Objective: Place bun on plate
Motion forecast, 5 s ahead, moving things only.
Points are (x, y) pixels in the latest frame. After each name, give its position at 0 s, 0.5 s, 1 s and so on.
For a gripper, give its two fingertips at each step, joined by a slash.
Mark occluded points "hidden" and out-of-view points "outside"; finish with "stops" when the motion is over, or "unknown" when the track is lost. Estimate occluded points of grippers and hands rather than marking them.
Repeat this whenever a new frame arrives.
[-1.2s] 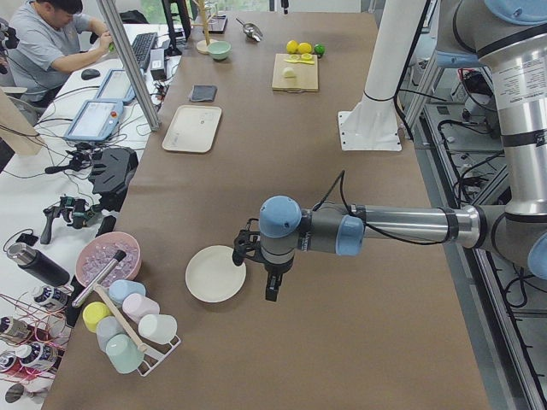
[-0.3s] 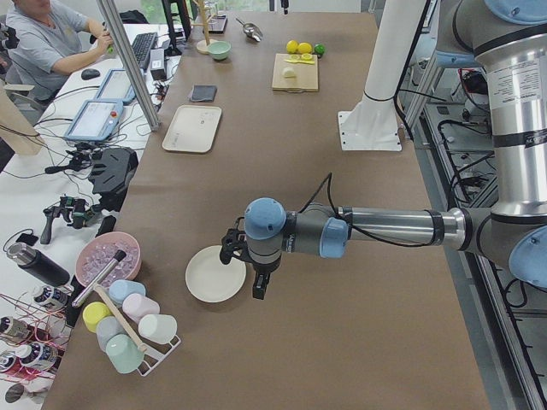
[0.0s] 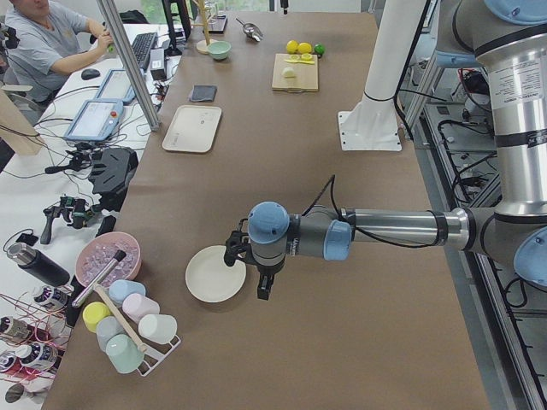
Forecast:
round cream plate: (215, 273) (215, 273) (215, 273) (215, 273) (215, 273) (215, 273) (215, 275) (216, 276) (220, 251) (227, 204) (233, 158)
robot's left gripper: (266, 293)/(273, 263) (259, 294)/(264, 264) (247, 311)/(248, 281) (241, 315)/(242, 286) (235, 314)/(236, 287) (228, 309)/(230, 284) (229, 310)/(230, 288) (231, 308)/(230, 295) (229, 301)/(229, 298) (217, 264)/(217, 262) (233, 178)/(233, 177)

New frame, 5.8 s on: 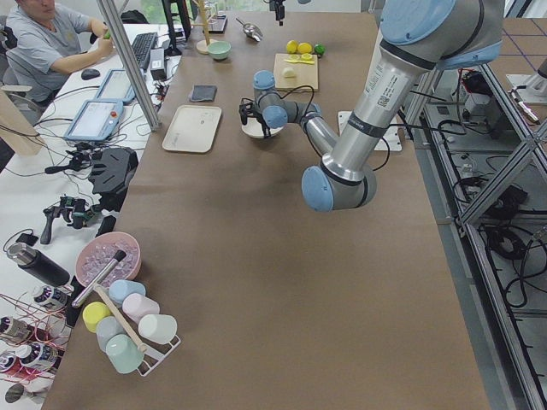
robot's left gripper: (267, 139)/(267, 138) (269, 140)/(269, 138) (268, 142)/(266, 129) (268, 142)/(265, 126) (267, 143)/(265, 127) (268, 144)/(265, 128) (262, 143)/(259, 126) (262, 162)/(260, 143) (262, 181)/(261, 162) stops
robot's right gripper: (282, 26)/(279, 21) (281, 36)/(278, 32) (281, 53)/(279, 48) (284, 68)/(282, 62) (290, 76)/(287, 70) (290, 76)/(289, 73) (282, 77)/(282, 76) (269, 95)/(268, 94) (264, 118)/(263, 117) (268, 125)/(267, 122) (268, 127)/(268, 123)

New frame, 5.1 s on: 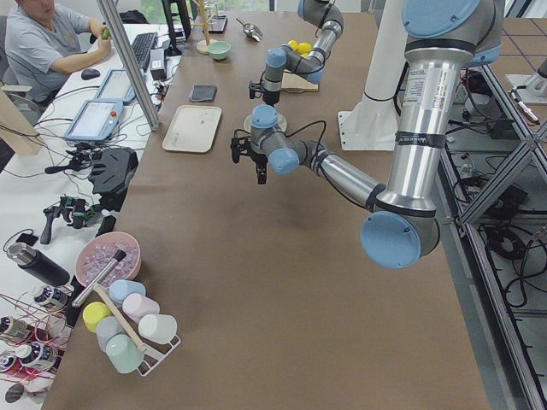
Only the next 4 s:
robot's left gripper: (260, 183)/(259, 164) (259, 183)/(257, 163) (245, 206)/(248, 183) (255, 270)/(265, 243) (273, 308)/(283, 278) (272, 310)/(277, 278) (270, 309)/(275, 277) (270, 309)/(275, 277) (265, 309)/(272, 277)
robot's right gripper: (268, 127)/(268, 122) (264, 122)/(263, 112) (253, 73)/(252, 66) (262, 31)/(258, 25) (277, 10)/(272, 4) (282, 5)/outside stops

